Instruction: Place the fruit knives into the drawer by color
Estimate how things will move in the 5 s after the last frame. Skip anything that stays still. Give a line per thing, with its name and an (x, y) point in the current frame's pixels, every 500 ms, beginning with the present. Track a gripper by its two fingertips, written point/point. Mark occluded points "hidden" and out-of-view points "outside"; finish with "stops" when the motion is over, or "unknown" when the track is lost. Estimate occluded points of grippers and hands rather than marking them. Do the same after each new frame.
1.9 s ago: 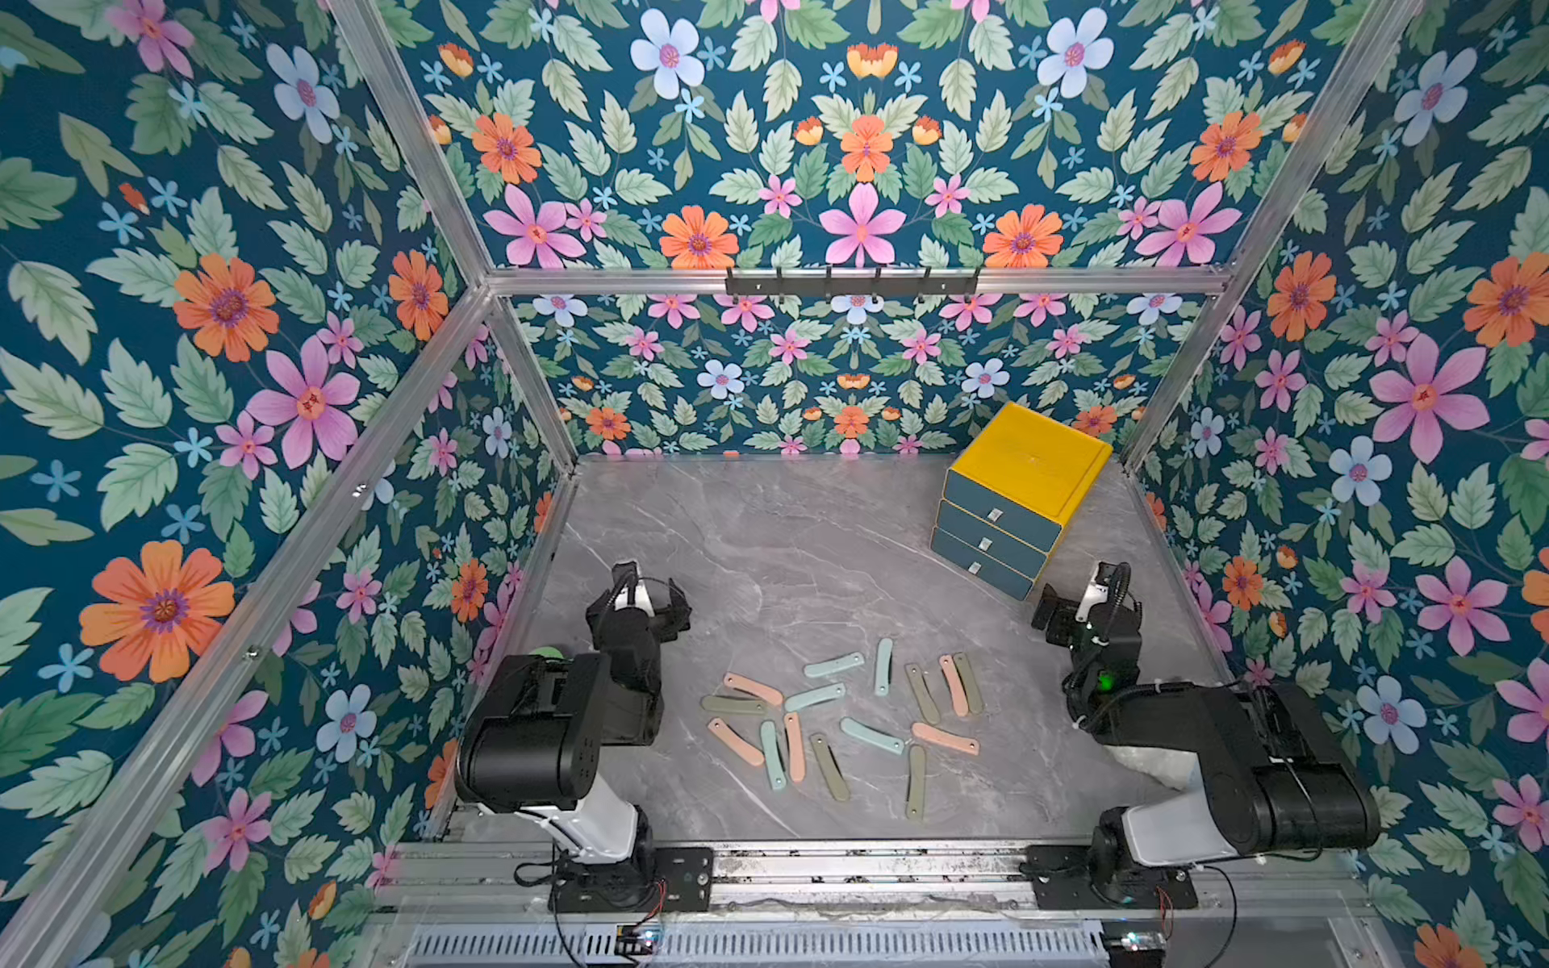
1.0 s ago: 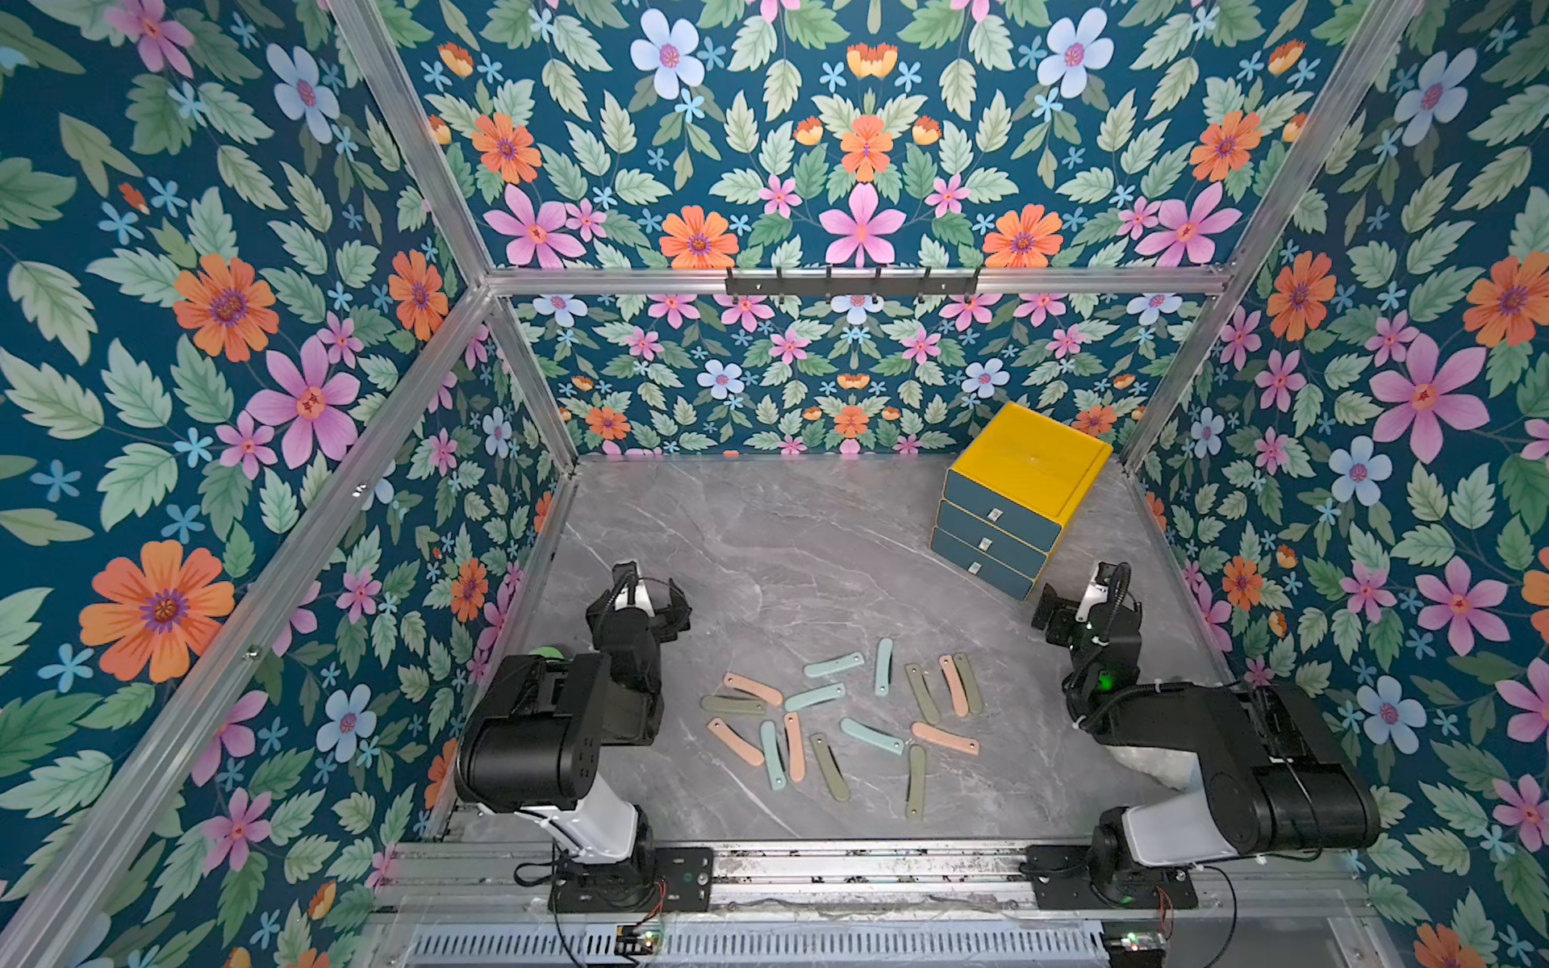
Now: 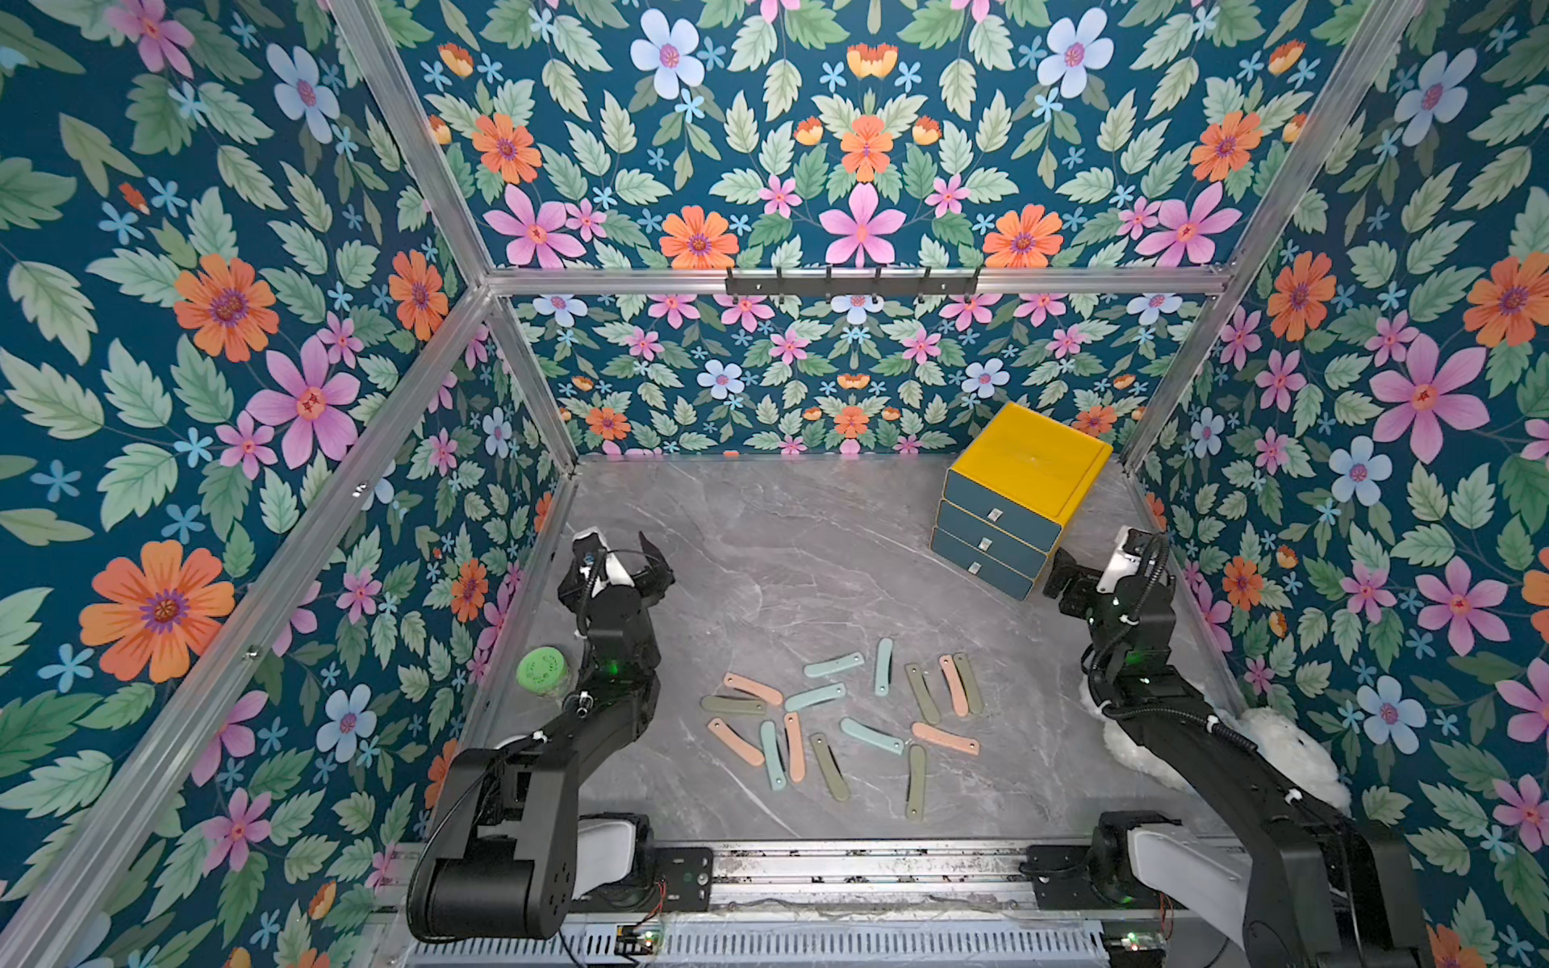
yellow cabinet with blue drawers: (1019, 499) (1019, 499) (1019, 499) (1019, 499) (1019, 499) (1000, 495) (952, 482) (851, 479) (779, 488) (753, 496) (753, 497)
blue drawer with pull tab: (1019, 484) (1019, 484) (1019, 484) (1019, 484) (1019, 484) (1000, 480) (954, 469) (852, 469) (779, 478) (753, 487) (754, 488)
robot's left gripper: (575, 560)/(636, 535) (606, 530)/(645, 491) (755, 443)/(789, 425) (894, 424)/(921, 427) (916, 437)/(939, 440) (935, 443)/(954, 448) (904, 452)/(927, 453) (797, 473)/(830, 469) (730, 510)/(769, 498) (714, 518)/(758, 502) (692, 485)/(744, 468)
robot's right gripper: (1060, 552)/(1119, 568) (1085, 552)/(1117, 593) (1068, 549)/(1106, 589) (1068, 487)/(1106, 527) (1043, 483)/(1083, 519) (1006, 487)/(1044, 515) (967, 478)/(1005, 500) (870, 465)/(903, 478) (797, 466)/(829, 476) (786, 468)/(819, 482) (810, 425)/(842, 442)

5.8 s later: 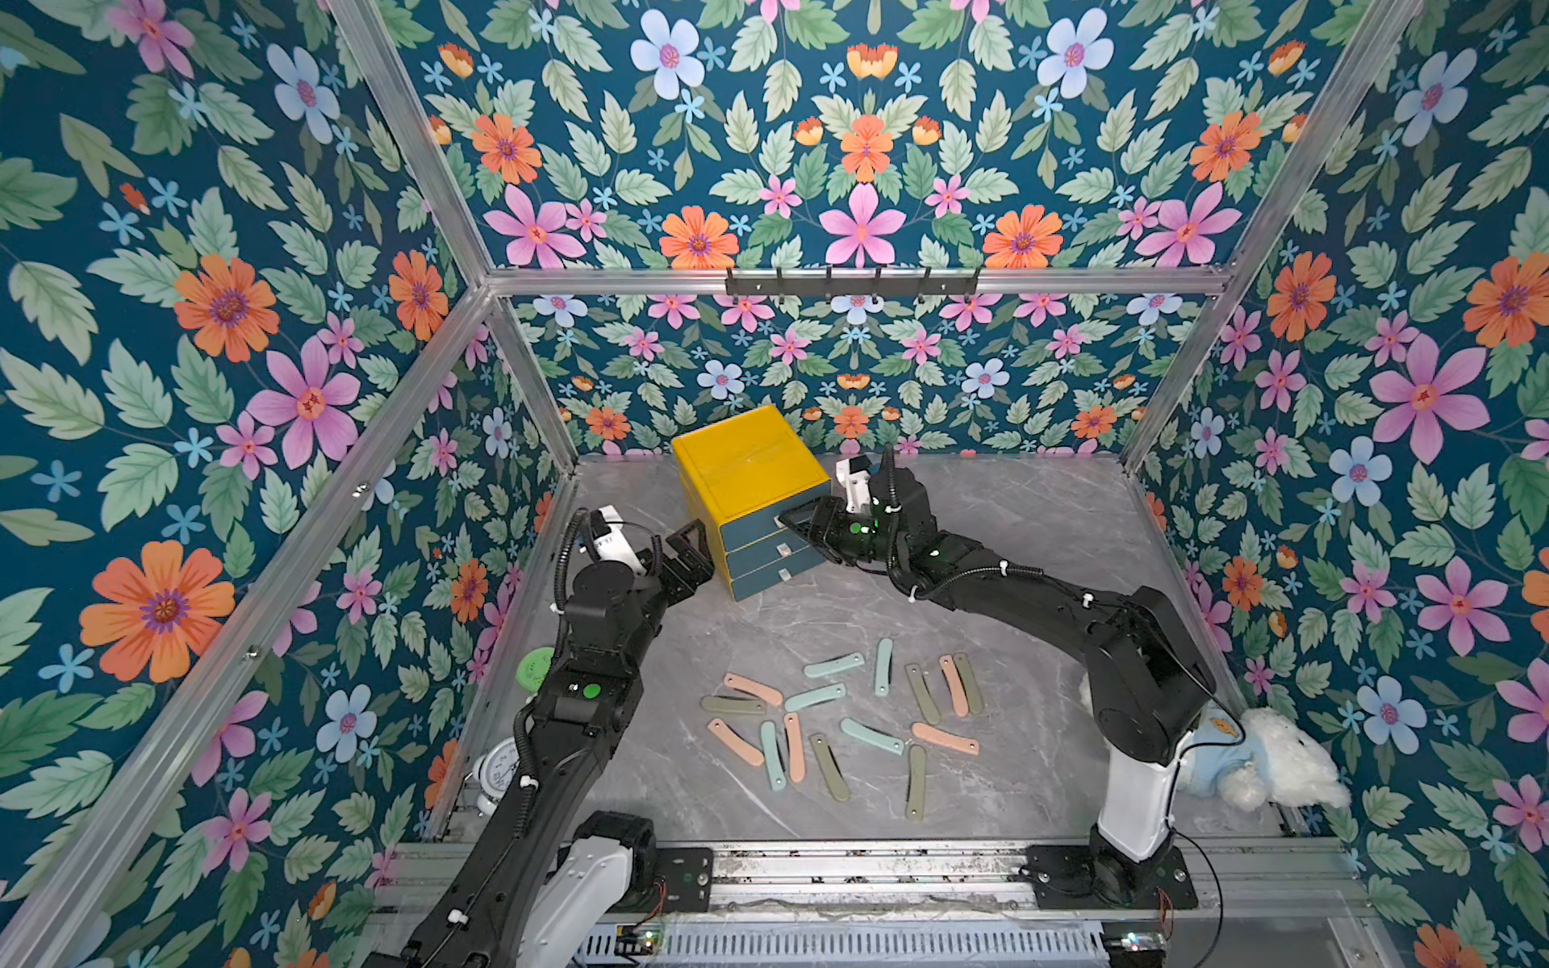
blue drawer with pull tab: (755, 489) (755, 489) (763, 498) (780, 520) (790, 535) stops
robot's right gripper: (783, 514)/(796, 526) (777, 510)/(785, 522) (785, 520)/(785, 521) (809, 557)/(809, 558) (815, 566)/(826, 578) (871, 605)/(890, 615) (947, 666)/(980, 676) (949, 683)/(977, 688) (960, 685)/(981, 688) (966, 679)/(984, 682) (973, 683)/(996, 686)

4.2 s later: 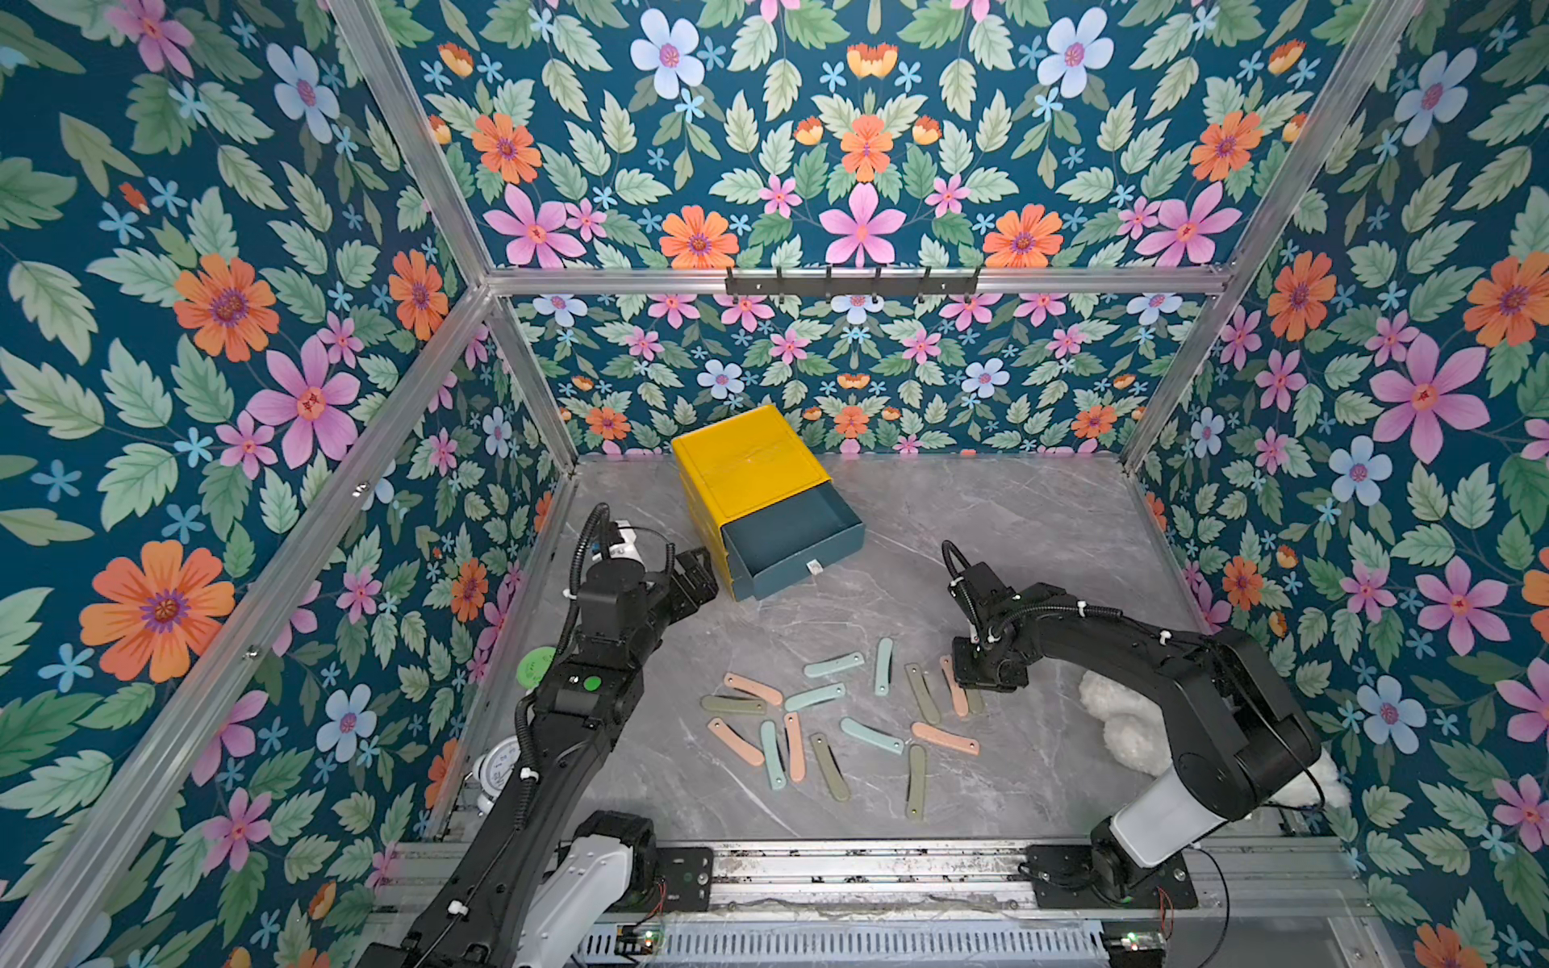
olive green fruit knife: (973, 685) (990, 695) (990, 695) (983, 675) (887, 568) (818, 494) (816, 517) (818, 532) stops
robot's right gripper: (960, 685)/(981, 687) (974, 682)/(995, 685) (977, 688)/(993, 690) (972, 662)/(983, 664) (911, 547)/(921, 547) (804, 468)/(814, 468) (801, 494)/(822, 494) (813, 473)/(839, 473) (901, 579)/(929, 578) (917, 674)/(947, 675) (905, 689)/(927, 688)

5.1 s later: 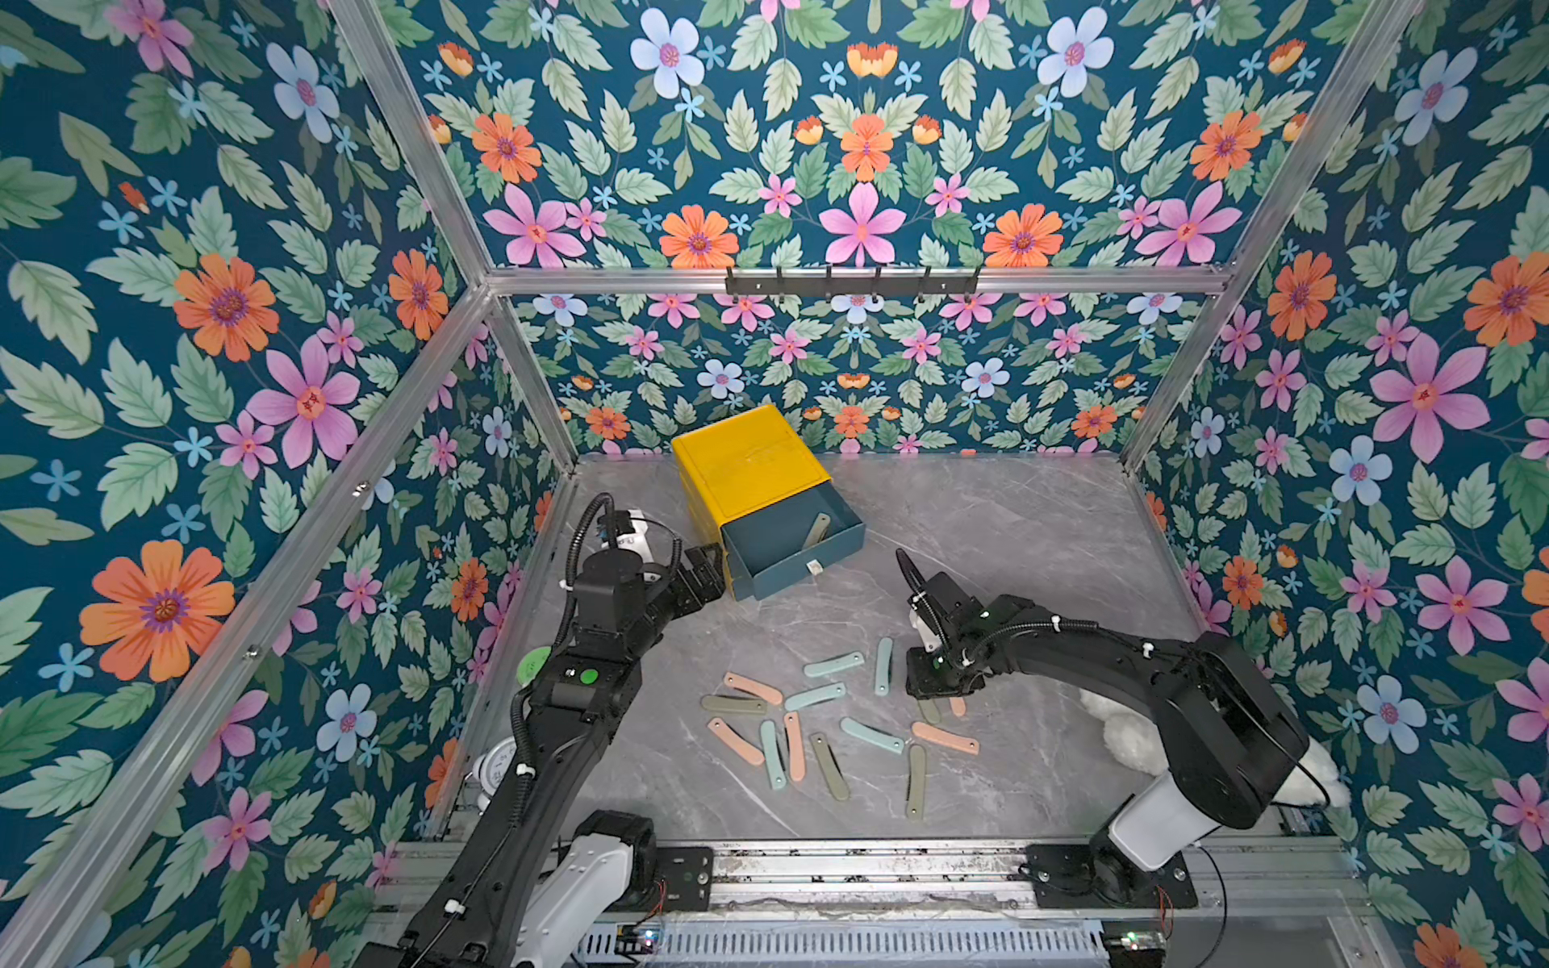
olive green fruit knife: (922, 695) (922, 695) (922, 695) (887, 613) (851, 531) (802, 486) (804, 523) stops
robot's left gripper: (664, 568)/(718, 547) (666, 571)/(719, 550) (666, 572)/(720, 551) (666, 569)/(720, 548) (667, 566)/(721, 545) (669, 567)/(722, 548) (673, 569)/(726, 550) (718, 551)/(772, 546) (842, 670)/(888, 684) (900, 753)/(939, 780) (908, 757)/(934, 778)
robot's right gripper: (907, 692)/(929, 690) (911, 704)/(935, 698) (922, 703)/(932, 700) (920, 676)/(930, 673) (878, 547)/(888, 545) (794, 482)/(804, 481) (796, 504)/(820, 501) (867, 531)/(893, 532) (957, 610)/(986, 615) (974, 621)/(1005, 626) (985, 616)/(1016, 622)

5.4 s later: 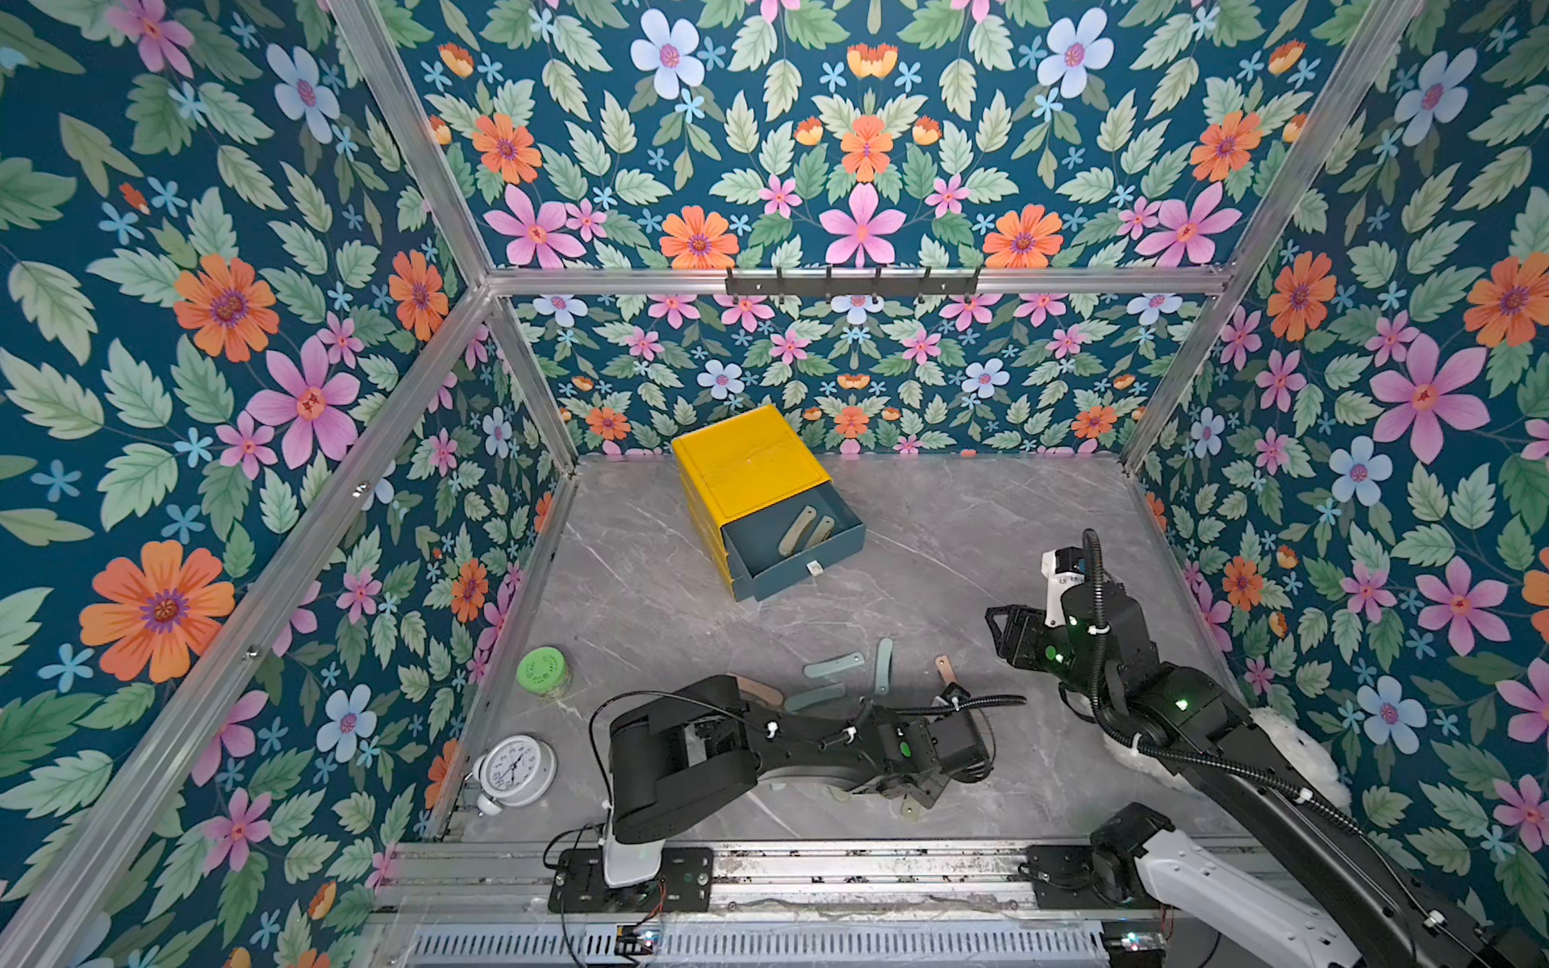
olive green fruit knife: (913, 782) hidden hidden hidden hidden (811, 530) stops
robot's left gripper: (902, 756)/(924, 774) (901, 756)/(912, 765) (914, 703)/(926, 711) (870, 516)/(884, 520) (812, 484)/(825, 486) (784, 471)/(830, 478) (735, 532)/(802, 538) (674, 590)/(741, 585) (659, 603)/(726, 594) stops
robot's right gripper: (985, 614)/(1016, 620) (983, 613)/(1015, 618) (984, 612)/(1016, 618) (981, 608)/(1012, 614) (971, 611)/(1001, 616) (949, 625)/(977, 628) (880, 689)/(909, 684) (818, 756)/(846, 743) (820, 774)/(844, 758) (835, 769)/(845, 762) (874, 727)/(886, 722)

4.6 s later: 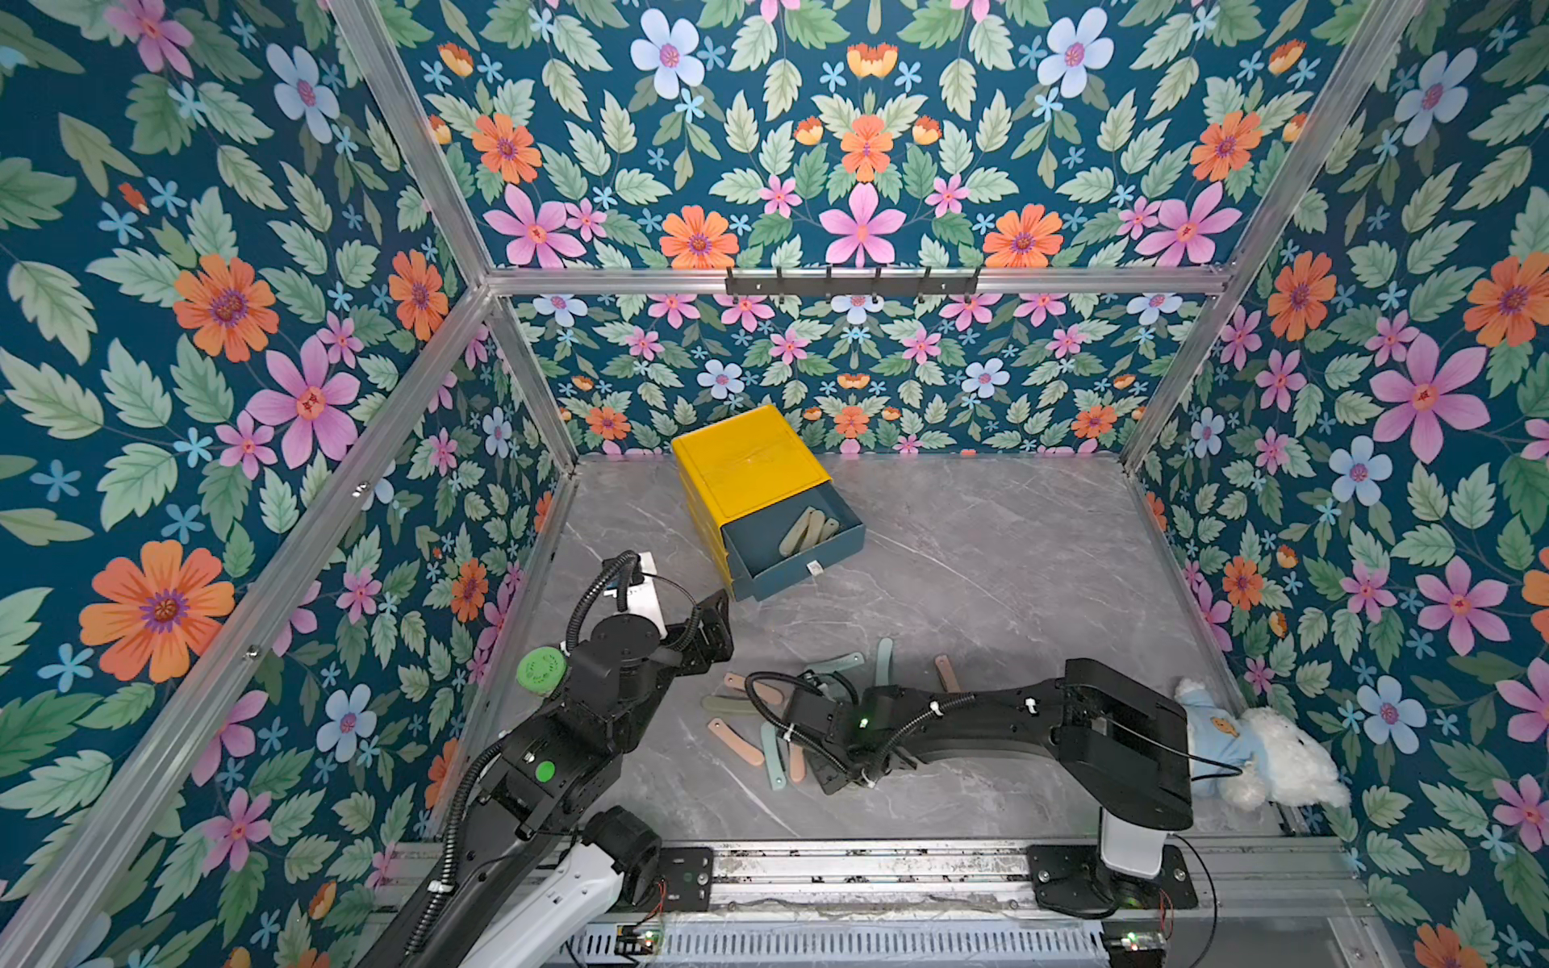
olive green fruit knife: (828, 767) hidden (891, 566) (828, 497) (820, 504) (824, 512) stops
robot's left gripper: (660, 604)/(728, 595) (670, 615)/(737, 606) (684, 638)/(746, 628) (686, 639)/(749, 628) (689, 639)/(752, 628) (692, 636)/(753, 623) (647, 601)/(712, 583) (604, 606)/(671, 585) (588, 617)/(655, 595) stops
robot's right gripper: (836, 765)/(847, 758) (883, 709)/(895, 704) (882, 567)/(894, 565) (812, 480)/(823, 479) (800, 497)/(824, 495) (823, 508)/(847, 505) (797, 668)/(819, 652) (733, 735)/(755, 712) (722, 718)/(743, 696) stops

